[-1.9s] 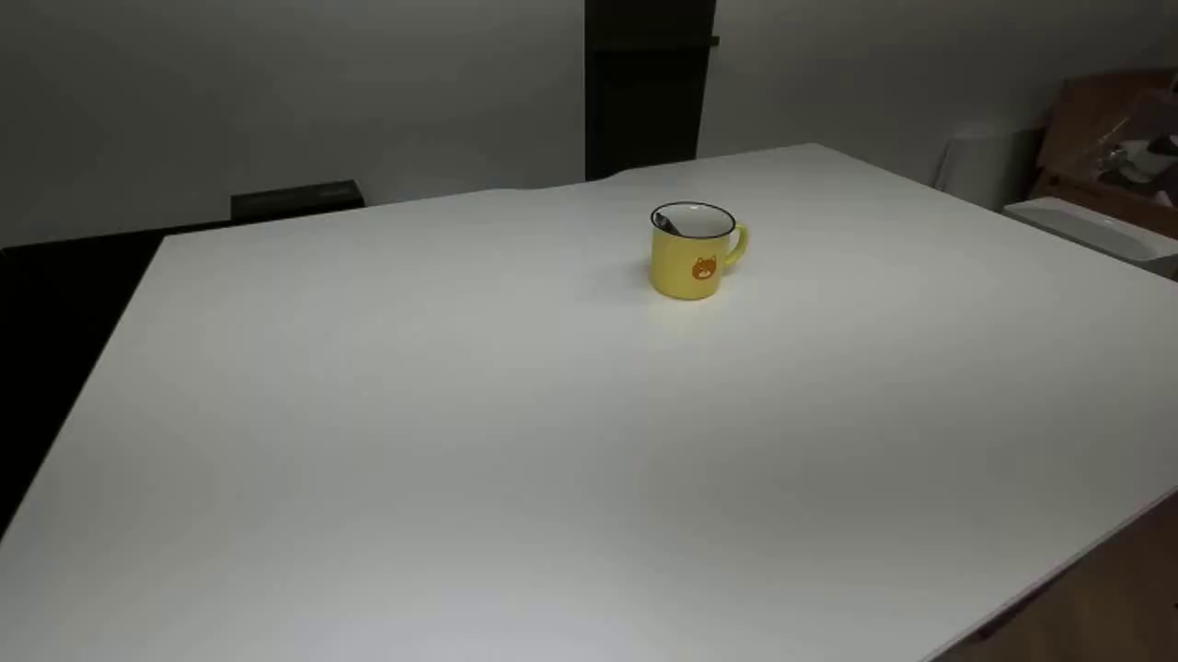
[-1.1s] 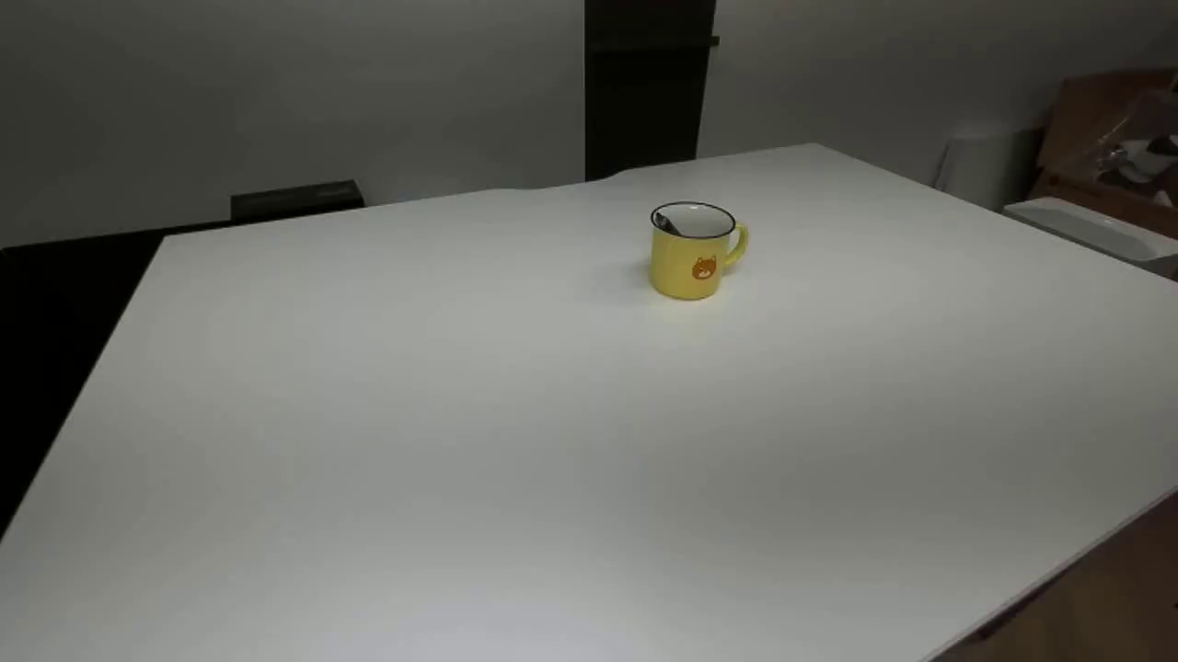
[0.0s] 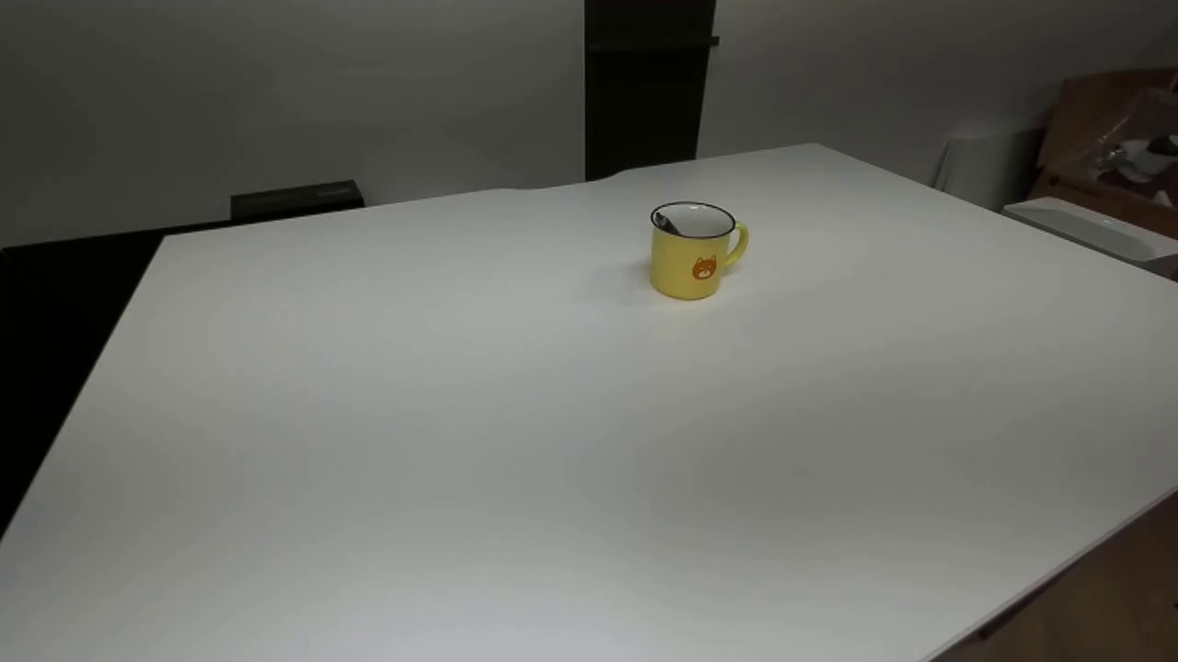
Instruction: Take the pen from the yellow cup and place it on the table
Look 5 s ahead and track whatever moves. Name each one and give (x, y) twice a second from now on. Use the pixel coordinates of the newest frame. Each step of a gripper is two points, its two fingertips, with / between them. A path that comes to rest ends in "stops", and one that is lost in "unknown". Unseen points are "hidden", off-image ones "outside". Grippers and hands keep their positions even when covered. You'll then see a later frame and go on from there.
gripper: outside outside outside (866, 58)/(756, 56) (830, 83)/(726, 82) (804, 124)/(705, 123) (763, 157)/(674, 154) (728, 189)/(644, 186) (714, 204)/(635, 202) (698, 215)/(661, 214) (677, 219)/(672, 219)

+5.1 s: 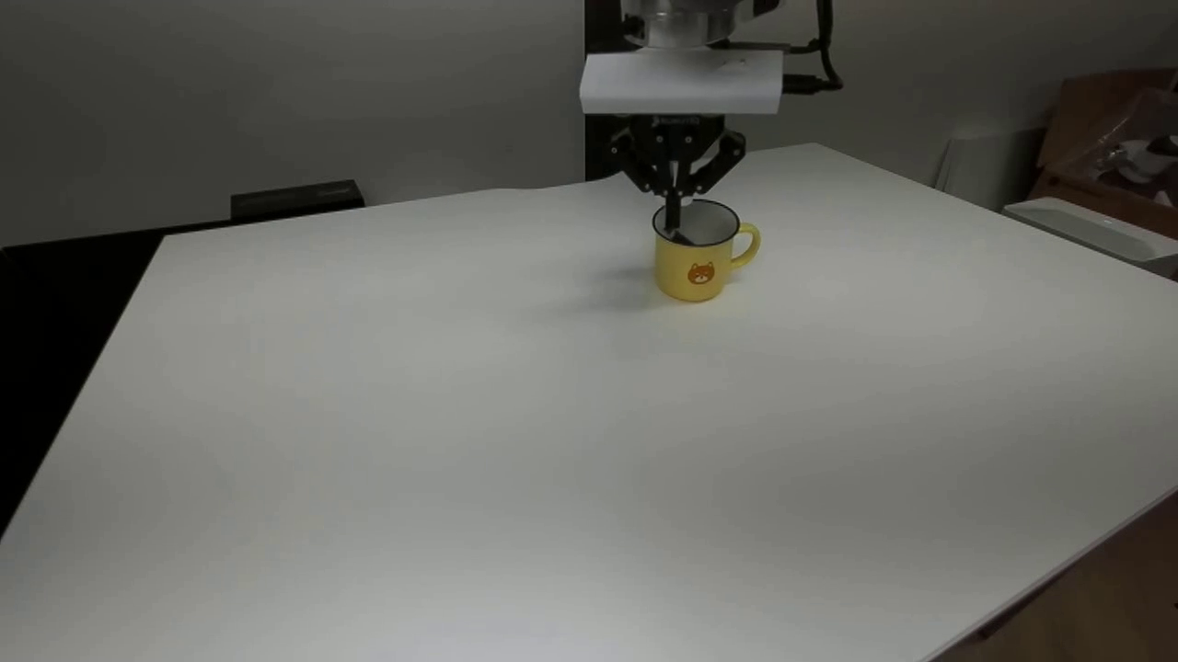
gripper: (672, 222)/(671, 222) (669, 220)/(668, 220) (671, 190)/(671, 190) (690, 174)/(662, 172) (745, 200)/(672, 196) (765, 204)/(676, 200) (762, 217)/(674, 213) (741, 215)/(656, 211) (732, 219)/(648, 216) (715, 232)/(668, 231) (695, 232)/(684, 232)

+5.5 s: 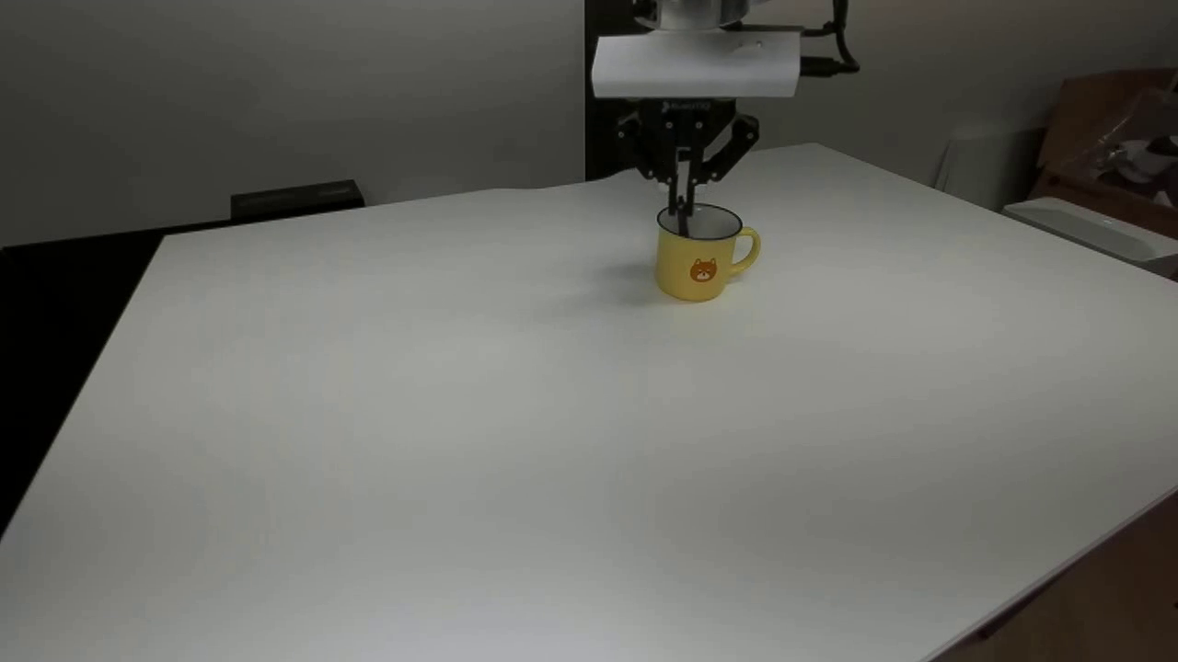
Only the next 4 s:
black pen: (685, 228) (662, 150) (650, 105) (638, 168) (622, 252) (649, 279) (688, 296) (701, 327) (701, 327)
gripper: (685, 210)/(674, 210) (664, 148)/(652, 149) (652, 110)/(639, 111) (641, 169)/(629, 171) (635, 243)/(624, 244) (664, 269)/(654, 271) (712, 296)/(702, 298) (742, 320)/(716, 328) (779, 310)/(713, 330)

